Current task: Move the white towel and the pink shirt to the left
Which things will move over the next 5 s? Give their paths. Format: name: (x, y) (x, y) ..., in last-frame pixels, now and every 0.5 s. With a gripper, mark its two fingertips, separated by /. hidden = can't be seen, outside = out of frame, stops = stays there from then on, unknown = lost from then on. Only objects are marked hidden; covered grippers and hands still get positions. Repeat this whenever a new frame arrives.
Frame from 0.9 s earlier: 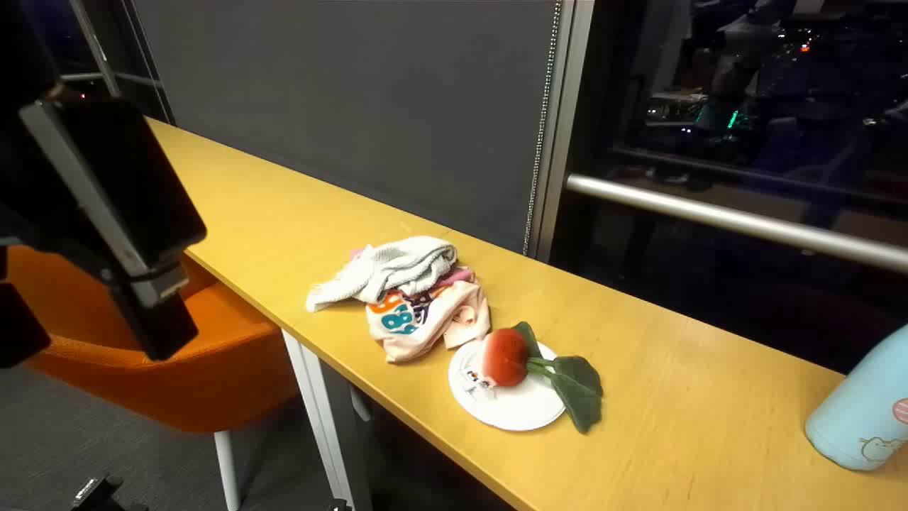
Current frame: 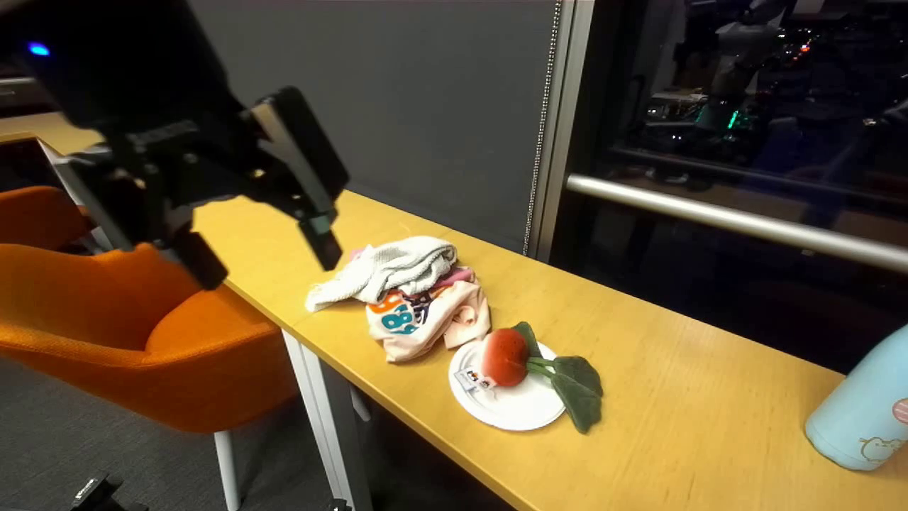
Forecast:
white towel: (386, 271) (386, 271) (386, 271) (386, 271) (386, 271) (387, 273) (392, 274) (401, 260) (399, 215) (369, 166) (319, 203)
gripper: (320, 269)/(212, 285) (444, 205)/(371, 220) (454, 216)/(398, 224) (435, 224)/(388, 229) (421, 237)/(373, 241) (420, 256)/(372, 262) (426, 263)/(394, 271) (419, 251)/(410, 254) (425, 172)/(418, 175) (367, 109)/(360, 111) (326, 162)/(318, 164)

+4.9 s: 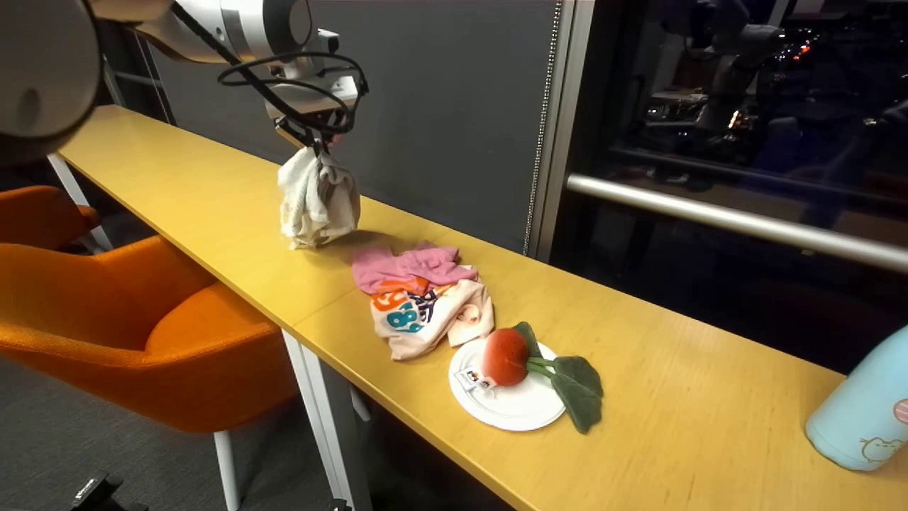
white towel: (318, 200) (325, 224) (331, 244) stops
pink shirt: (410, 270) (410, 270) (410, 270) (411, 270) (411, 270) (412, 266) (413, 250) (416, 200) (392, 156) (329, 145) (299, 176)
gripper: (326, 156)/(320, 157) (338, 157)/(310, 162) (383, 151)/(336, 157) (402, 225)/(356, 230) (435, 271)/(391, 282) (428, 270)/(402, 278) (418, 249)/(413, 251) (432, 180)/(426, 183) (407, 109)/(402, 112) (336, 103)/(331, 105) (303, 124)/(297, 126)

